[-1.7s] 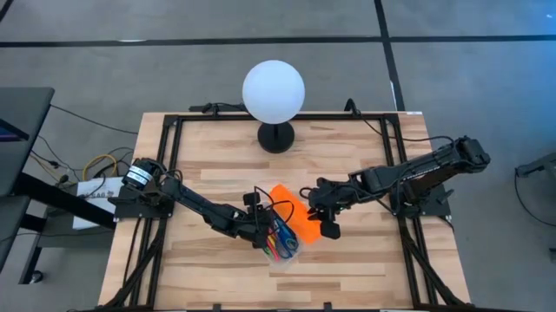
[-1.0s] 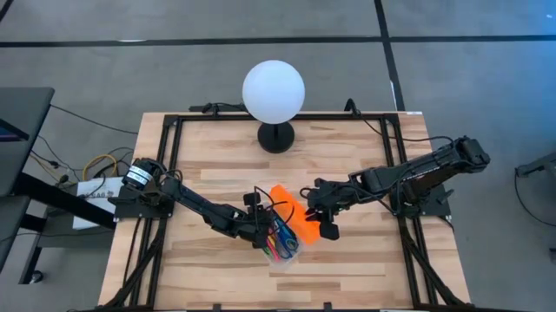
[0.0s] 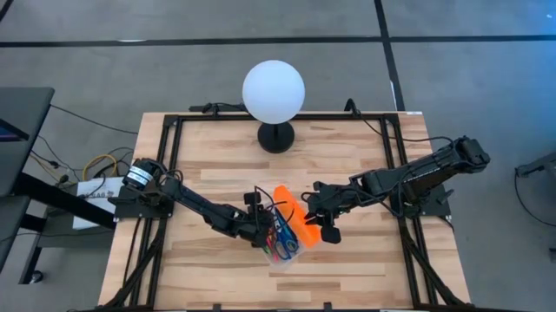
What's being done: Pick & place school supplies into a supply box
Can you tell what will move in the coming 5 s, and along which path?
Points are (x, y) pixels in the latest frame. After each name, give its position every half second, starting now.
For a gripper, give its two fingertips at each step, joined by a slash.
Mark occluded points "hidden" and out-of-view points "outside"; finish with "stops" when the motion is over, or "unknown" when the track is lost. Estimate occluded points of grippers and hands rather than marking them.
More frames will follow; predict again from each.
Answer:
robot's left gripper: (269, 211)/(270, 218) (269, 212)/(270, 220) (270, 212)/(270, 220) (265, 210)/(266, 217) (248, 224)/(250, 232) (245, 241)/(246, 249) (246, 238)/(246, 246) (245, 236)/(246, 243) (247, 232)/(248, 240) (248, 229)/(249, 236) (248, 227)/(249, 234)
robot's right gripper: (307, 225)/(306, 221) (306, 225)/(305, 221) (306, 225)/(305, 221) (304, 225)/(304, 221) (304, 225)/(303, 221) (301, 225)/(300, 221) (320, 208)/(321, 204) (330, 203)/(330, 200) (323, 214)/(323, 210) (315, 223)/(314, 219) (309, 223)/(308, 220)

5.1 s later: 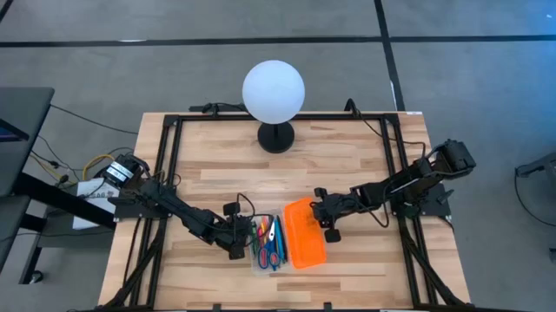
supply box with orange lid: (288, 237) (285, 236) (275, 237) (274, 237) (274, 238) (277, 237) (281, 238) (281, 238) (278, 233) (277, 224) (278, 221)
robot's left gripper: (248, 227)/(249, 234) (248, 224)/(249, 232) (248, 223)/(249, 231) (249, 222)/(251, 229) (252, 218)/(254, 225) (238, 209)/(240, 216) (242, 216)/(245, 224) (248, 221)/(250, 228) (255, 228)/(255, 236) (256, 221)/(257, 229) (259, 217)/(261, 225)
robot's right gripper: (308, 223)/(307, 220) (306, 231)/(304, 227) (299, 239)/(298, 235) (289, 244)/(287, 240) (277, 248)/(275, 244) (280, 242)/(279, 239) (287, 248)/(286, 244) (303, 259)/(301, 255) (298, 242)/(298, 238) (297, 226)/(297, 222) (300, 224)/(300, 220)

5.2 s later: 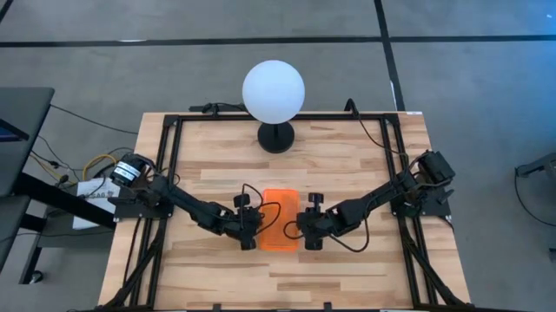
robot's left gripper: (260, 217)/(261, 225) (256, 214)/(258, 222) (254, 215)/(255, 222) (253, 215)/(255, 222) (253, 215)/(255, 223) (255, 215)/(256, 222) (253, 213)/(255, 220) (255, 209)/(256, 216) (262, 207)/(264, 215) (263, 205)/(265, 213) (264, 203)/(266, 211)
robot's right gripper: (300, 221)/(301, 217) (305, 215)/(306, 211) (291, 217)/(291, 213) (279, 222)/(279, 218) (276, 223)/(276, 219) (277, 226)/(277, 222) (280, 225)/(280, 221) (283, 221)/(283, 217) (293, 212)/(293, 208) (306, 218)/(306, 214) (304, 224)/(304, 220)

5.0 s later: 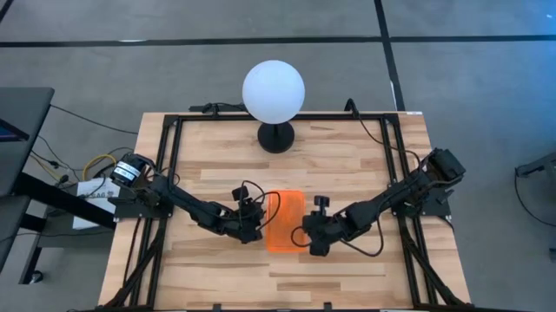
robot's left gripper: (264, 203)/(266, 211) (263, 204)/(266, 211) (262, 205)/(264, 212) (245, 205)/(249, 212) (257, 210)/(258, 218) (271, 173)/(271, 183) (257, 173)/(258, 182) (233, 177)/(233, 185) (217, 176)/(217, 184) (216, 177)/(216, 185) (217, 182)/(217, 191)
robot's right gripper: (304, 224)/(304, 220) (305, 223)/(305, 219) (309, 222)/(309, 218) (326, 213)/(326, 209) (347, 183)/(347, 178) (346, 183)/(346, 179) (357, 177)/(357, 173) (354, 182)/(354, 178) (353, 181)/(353, 177) (348, 183)/(347, 179) (348, 187)/(348, 182)

